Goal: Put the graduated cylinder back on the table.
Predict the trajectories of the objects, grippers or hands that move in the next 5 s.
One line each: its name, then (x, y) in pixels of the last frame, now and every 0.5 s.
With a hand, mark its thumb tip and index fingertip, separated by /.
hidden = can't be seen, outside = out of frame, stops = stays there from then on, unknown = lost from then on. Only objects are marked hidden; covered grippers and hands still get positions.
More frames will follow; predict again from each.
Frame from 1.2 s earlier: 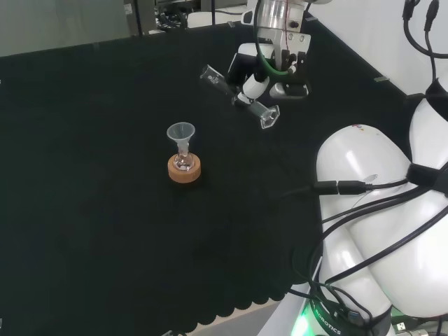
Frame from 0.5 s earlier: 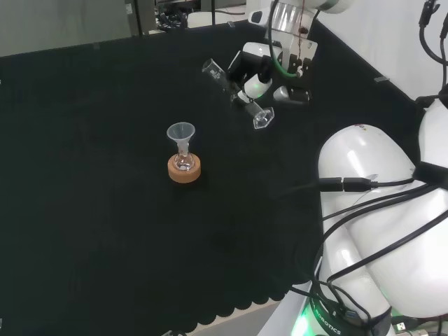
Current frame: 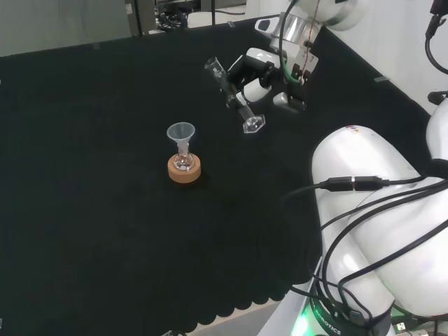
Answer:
clear glass graduated cylinder: (234, 95) (227, 95) (223, 99) (221, 102) (221, 106) (221, 109) (223, 111) (229, 111) stops
robot hand: (230, 103)/(223, 84) (224, 104)/(218, 84) (219, 107)/(214, 88) (217, 111)/(213, 92) (216, 114)/(212, 96) (216, 117)/(213, 100) (218, 119)/(215, 103) (223, 120)/(220, 103) (226, 119)/(223, 102) (228, 115)/(225, 94) (230, 110)/(227, 85)

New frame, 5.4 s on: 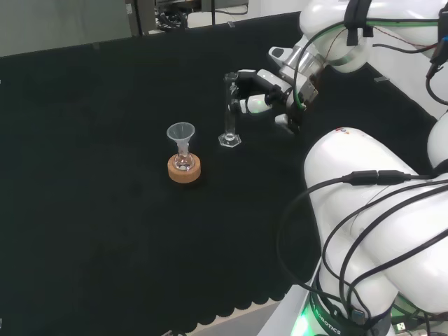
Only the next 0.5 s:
robot hand: (232, 107)/(228, 78) (239, 99)/(240, 66)

